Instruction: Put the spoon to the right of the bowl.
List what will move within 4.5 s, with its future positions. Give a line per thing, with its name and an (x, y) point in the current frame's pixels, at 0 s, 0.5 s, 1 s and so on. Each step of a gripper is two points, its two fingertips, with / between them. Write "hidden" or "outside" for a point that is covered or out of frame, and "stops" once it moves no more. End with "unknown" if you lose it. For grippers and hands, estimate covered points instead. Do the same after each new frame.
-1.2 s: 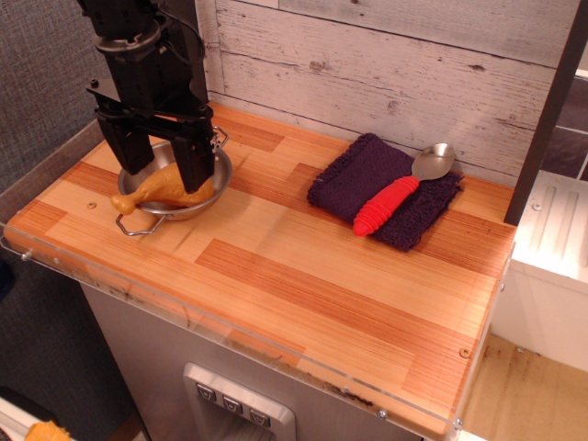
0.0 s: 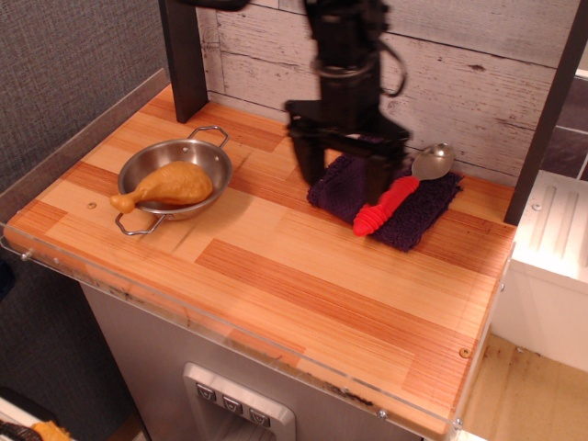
red-handled spoon: (403, 188) (403, 188) (401, 188) (379, 179) (345, 164) (262, 171) (247, 197) (243, 211) stops
metal bowl with handles: (175, 179) (175, 179) (175, 179) (175, 179) (175, 179) (173, 178) (165, 174) (158, 172) stops
toy chicken drumstick: (168, 186) (168, 186) (168, 186) (168, 186) (168, 186) (166, 186) (157, 184) (150, 172) (146, 161) (146, 161)
black robot gripper: (313, 183)/(375, 203) (348, 184)/(410, 206) (360, 195)/(407, 215) (349, 189)/(382, 203) (319, 173)/(352, 186) (235, 185)/(266, 197) (220, 210)/(251, 223) (207, 218)/(249, 235) (202, 202)/(256, 224) (192, 185)/(246, 209)

